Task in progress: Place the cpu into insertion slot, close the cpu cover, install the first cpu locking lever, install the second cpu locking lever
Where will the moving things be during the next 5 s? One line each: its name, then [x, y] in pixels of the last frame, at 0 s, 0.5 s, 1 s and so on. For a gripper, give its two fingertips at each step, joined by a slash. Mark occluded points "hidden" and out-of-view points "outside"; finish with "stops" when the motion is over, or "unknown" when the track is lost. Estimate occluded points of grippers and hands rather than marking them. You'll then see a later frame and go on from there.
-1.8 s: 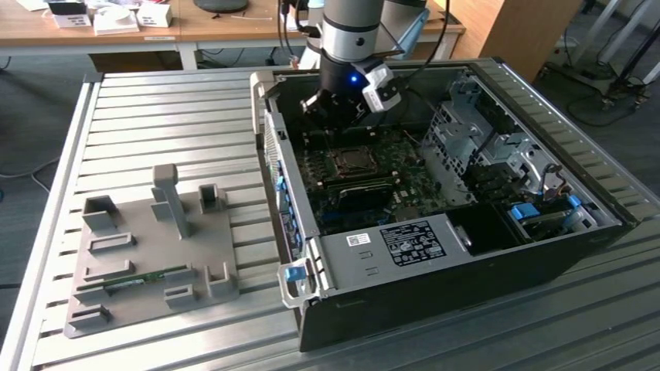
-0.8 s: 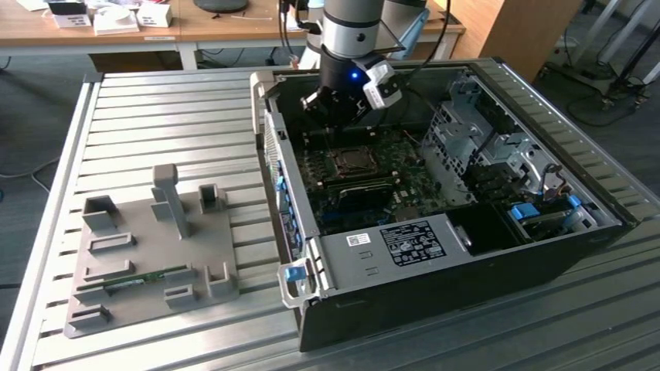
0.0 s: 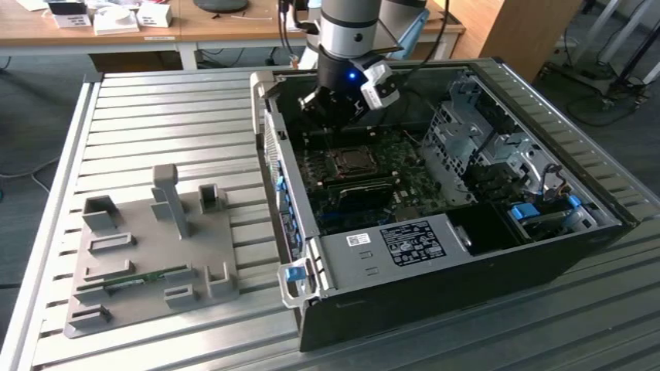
gripper: [337, 139]/[337, 140] [334, 140]/[333, 140] [331, 141]/[331, 141] [331, 141]/[330, 141] [329, 136]/[329, 136] [326, 136]/[326, 136] [323, 137]/[322, 137] [320, 133]/[320, 133] [319, 129]/[318, 129] stops

